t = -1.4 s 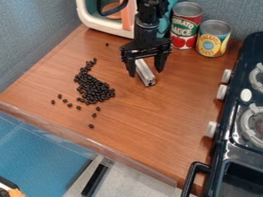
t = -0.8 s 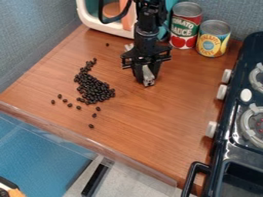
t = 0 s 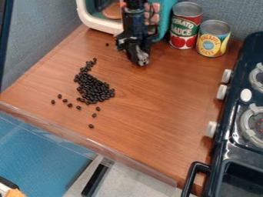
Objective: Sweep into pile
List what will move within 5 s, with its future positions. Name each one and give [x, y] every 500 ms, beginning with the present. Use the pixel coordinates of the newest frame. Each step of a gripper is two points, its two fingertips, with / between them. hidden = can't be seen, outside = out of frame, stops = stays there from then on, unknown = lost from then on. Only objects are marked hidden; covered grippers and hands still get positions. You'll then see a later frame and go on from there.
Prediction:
silver metal bar: [132, 47] [128, 46] [125, 49] [122, 51] [114, 55] [106, 59] [101, 65] [108, 43] [106, 36] [103, 47] [100, 54]
black robot gripper: [135, 63]/[147, 58] [134, 61]/[145, 55] [135, 63]/[145, 56] [135, 64]/[144, 57] [131, 66]/[138, 58] [124, 68]/[130, 59] [120, 73]/[125, 64] [128, 51]/[133, 41] [125, 44]/[129, 34] [119, 52]/[123, 43] [116, 58]/[121, 45]

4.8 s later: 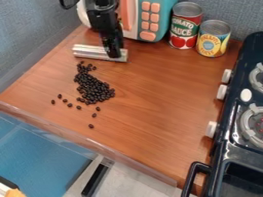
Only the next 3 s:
black robot gripper: [116, 58]/[120, 48] [115, 58]/[121, 43] [112, 58]/[118, 42] [109, 58]/[115, 42] [107, 58]/[113, 43] [106, 58]/[111, 45] [104, 58]/[109, 47]

